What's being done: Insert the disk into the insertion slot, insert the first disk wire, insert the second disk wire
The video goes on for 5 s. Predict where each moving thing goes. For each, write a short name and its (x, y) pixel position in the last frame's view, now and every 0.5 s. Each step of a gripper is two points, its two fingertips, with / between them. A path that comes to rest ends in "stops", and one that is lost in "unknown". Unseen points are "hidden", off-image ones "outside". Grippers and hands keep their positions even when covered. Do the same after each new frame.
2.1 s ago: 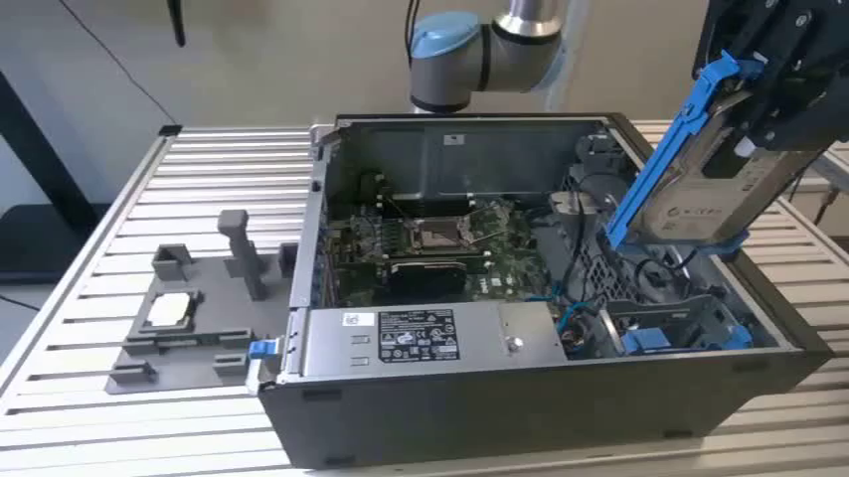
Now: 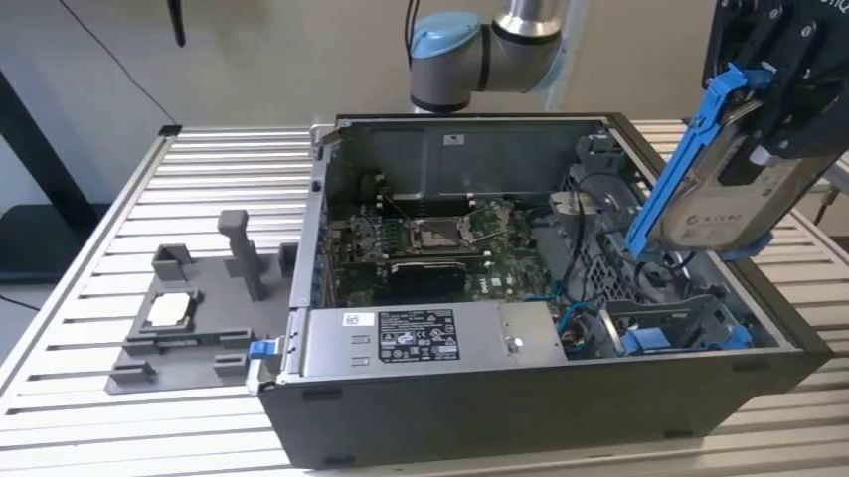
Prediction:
hard disk in blue caddy: (744, 174) (752, 182) (753, 184) (753, 185) (750, 188) (748, 191) (745, 196) (741, 201) (738, 206) (735, 210) (732, 214)
gripper: (718, 160)/(737, 179) (724, 170)/(743, 189) (725, 172)/(745, 191) (725, 172)/(745, 191) (722, 174)/(742, 192) (720, 177)/(739, 196) (716, 182)/(736, 201) (713, 187)/(732, 205) (710, 191)/(729, 210) (708, 195)/(726, 214) (706, 198)/(724, 217)

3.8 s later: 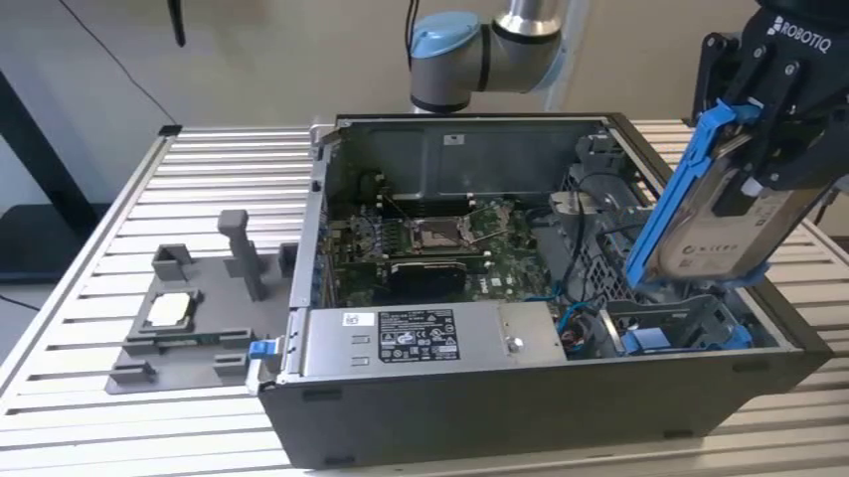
hard disk in blue caddy: (739, 204) (736, 208) (733, 212) (731, 217) (728, 221) (725, 226) (722, 231) (719, 237) (717, 241) (714, 246) (711, 250)
gripper: (711, 190)/(730, 208) (709, 193)/(727, 212) (707, 197)/(725, 216) (705, 201)/(723, 219) (703, 205)/(721, 224) (699, 211)/(717, 230) (696, 216)/(714, 235) (695, 221)/(712, 240) (692, 226)/(710, 245) (690, 230)/(708, 249) (689, 233)/(706, 252)

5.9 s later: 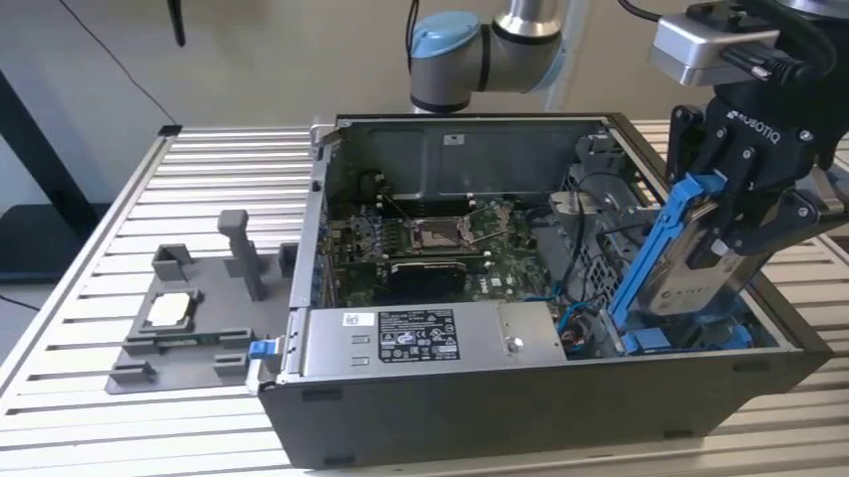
hard disk in blue caddy: (706, 257) (701, 261) (696, 264) (690, 268) (685, 271) (683, 271) (684, 268) (684, 265) (685, 263) (688, 260) (690, 257)
gripper: (684, 239)/(702, 258) (682, 242)/(700, 261) (679, 246)/(697, 265) (675, 252)/(692, 271) (672, 256)/(689, 275) (670, 254)/(686, 273) (665, 254)/(681, 273) (667, 247)/(684, 267) (677, 234)/(694, 253) (683, 225)/(701, 244) (687, 223)/(706, 242)

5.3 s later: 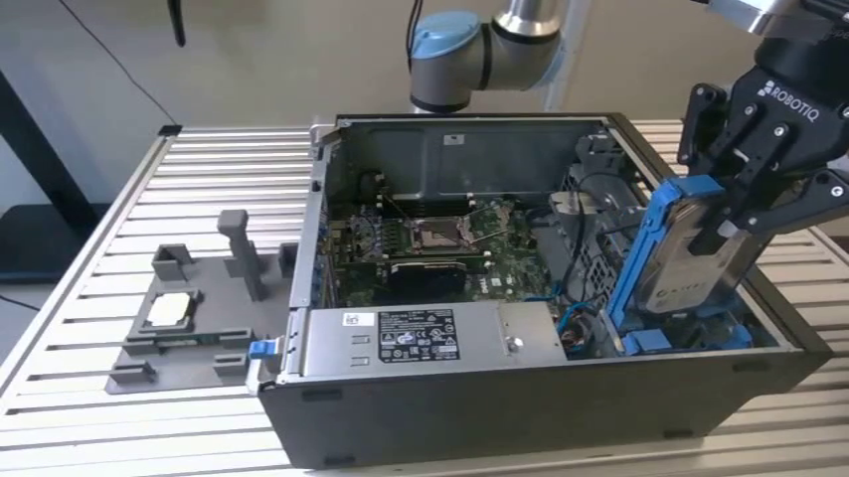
hard disk in blue caddy: (691, 256) (693, 253) (695, 250) (697, 248) (700, 245) (702, 245) (705, 246) (707, 248) (706, 254) stops
gripper: (686, 224)/(704, 243) (685, 223)/(703, 243) (685, 223)/(703, 243) (685, 223)/(703, 243) (692, 216)/(709, 235) (703, 211)/(722, 230) (702, 212)/(721, 231) (702, 218)/(720, 238) (702, 224)/(720, 243) stops

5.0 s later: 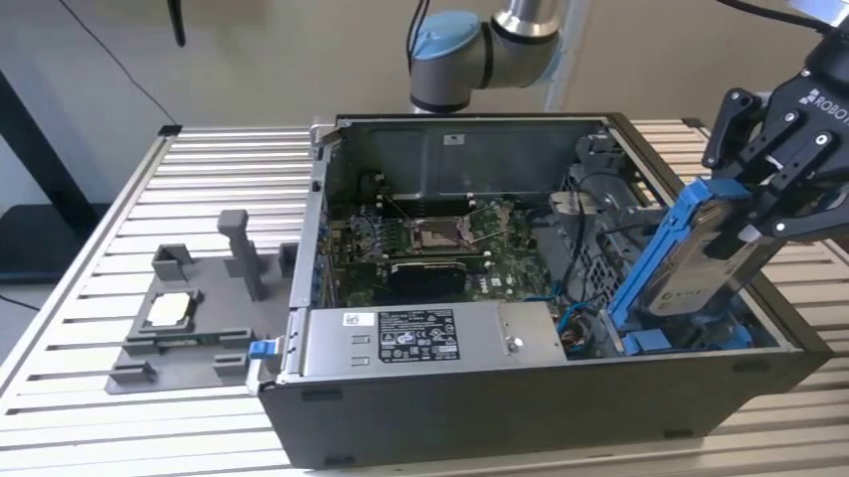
hard disk in blue caddy: (704, 257) (705, 255) (706, 253) (707, 251) (709, 252) (715, 256) (713, 261) (709, 266) (699, 270) (689, 271) (682, 272)
gripper: (700, 227)/(717, 247) (695, 233)/(712, 253) (695, 234)/(712, 254) (699, 229)/(716, 249) (702, 226)/(719, 246) (707, 232)/(725, 252) (709, 236)/(727, 257) (705, 242)/(722, 262) (696, 247)/(713, 267) (683, 249)/(699, 269) (675, 246)/(689, 266)

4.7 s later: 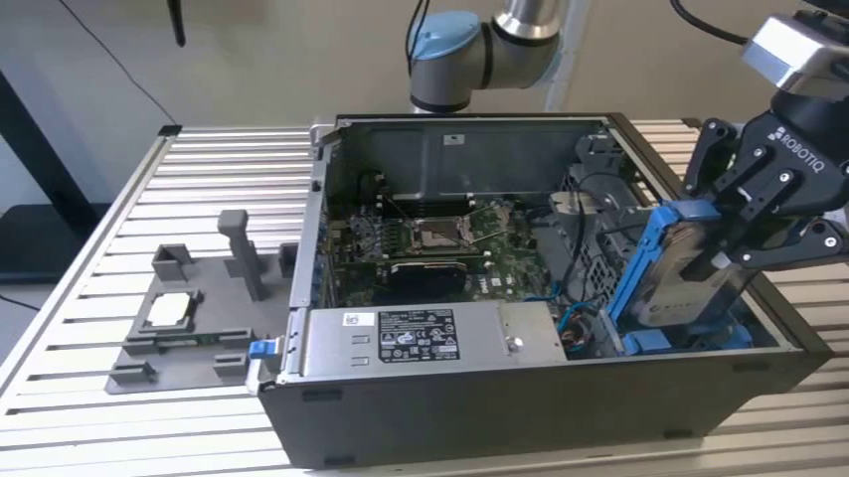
hard disk in blue caddy: (685, 272) (680, 272) (679, 269) (674, 285) (665, 313) (651, 350) stops
gripper: (679, 248)/(694, 268) (673, 246)/(687, 266) (672, 242)/(688, 265) (673, 240)/(688, 263) (671, 231)/(696, 269) (675, 223)/(703, 264) (669, 214)/(696, 256) (655, 208)/(679, 248) (654, 204)/(678, 244) (651, 202)/(675, 241) (652, 203)/(671, 234)

